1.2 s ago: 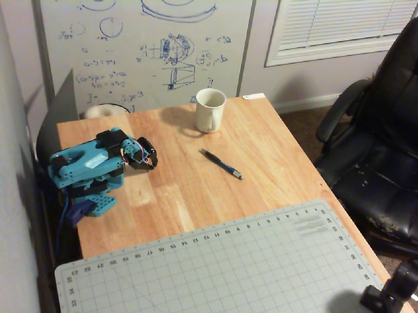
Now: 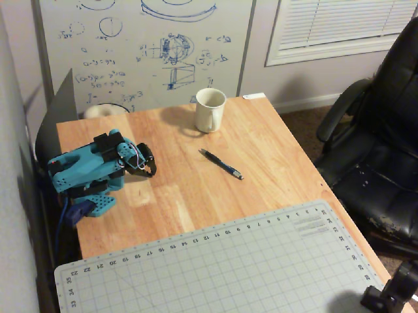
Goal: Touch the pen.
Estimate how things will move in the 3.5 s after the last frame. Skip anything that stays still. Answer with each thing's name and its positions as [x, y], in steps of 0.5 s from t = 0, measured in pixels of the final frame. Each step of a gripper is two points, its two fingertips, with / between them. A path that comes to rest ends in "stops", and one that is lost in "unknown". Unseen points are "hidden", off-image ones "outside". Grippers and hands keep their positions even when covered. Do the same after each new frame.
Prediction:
black robot gripper: [150, 176]/[153, 175] [170, 168]/[174, 166] [190, 160]/[194, 158] [211, 153]/[215, 150] [210, 156]/[214, 153] stops

